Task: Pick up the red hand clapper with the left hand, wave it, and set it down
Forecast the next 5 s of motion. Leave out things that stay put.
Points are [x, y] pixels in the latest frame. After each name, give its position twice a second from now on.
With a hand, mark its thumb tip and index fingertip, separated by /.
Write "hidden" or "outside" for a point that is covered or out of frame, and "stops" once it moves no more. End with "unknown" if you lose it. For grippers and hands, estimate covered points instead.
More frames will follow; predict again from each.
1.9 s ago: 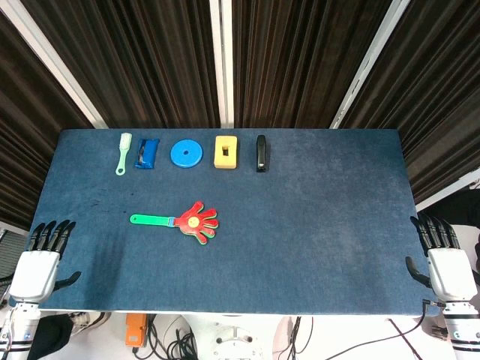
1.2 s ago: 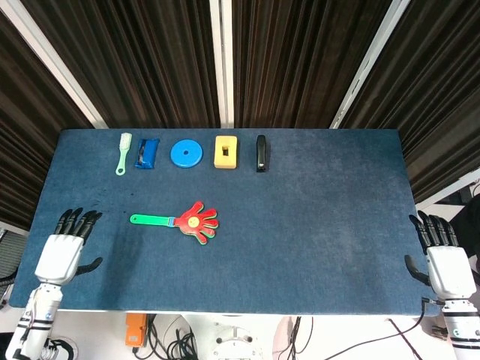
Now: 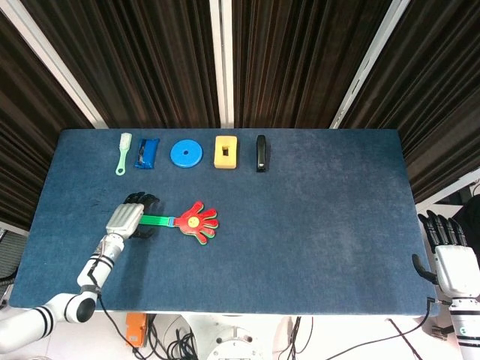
red hand clapper with green handle: [181, 222] [181, 222] [181, 222] [182, 221] [185, 213] [179, 190] [164, 181] [155, 181] [150, 176] [152, 192] [156, 203]
left robot hand: [155, 229]/[159, 200] [163, 230]/[169, 206] [168, 229]/[173, 209] [170, 228]/[174, 210] [171, 223]/[175, 206] [163, 211]/[167, 193] [155, 199]/[151, 184] [155, 200]/[149, 183] [155, 198]/[149, 182] [149, 204]/[146, 188] [145, 207]/[148, 192]

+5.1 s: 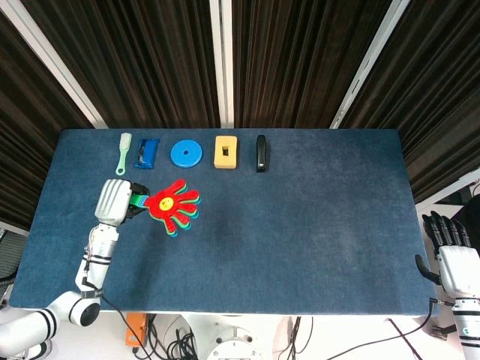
red hand clapper with green handle: [157, 205] [152, 210] [107, 175] [128, 189] [146, 211] [105, 181] [114, 177] [144, 209] [117, 190] [97, 174] [137, 214]
left robot hand: [145, 208]/[149, 193] [137, 209]/[143, 194] [130, 193]/[133, 182] [137, 202]/[139, 191] [142, 214]/[149, 202] [119, 196]/[121, 184] [117, 196]/[116, 182] [140, 213]/[147, 200] [125, 203]/[129, 190] [113, 193]/[115, 180] [133, 218]/[140, 204]

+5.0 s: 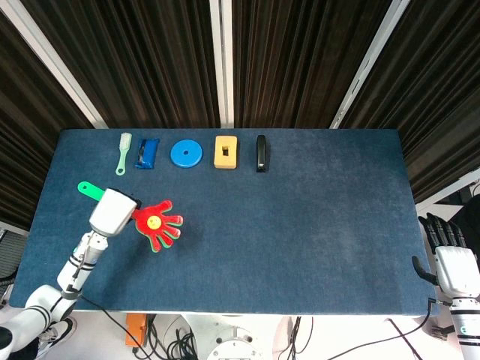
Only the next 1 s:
red hand clapper with green handle: [137, 214] [151, 217] [164, 230]
left robot hand: [133, 218]/[140, 204] [145, 225]/[153, 208] [159, 228]/[167, 201]

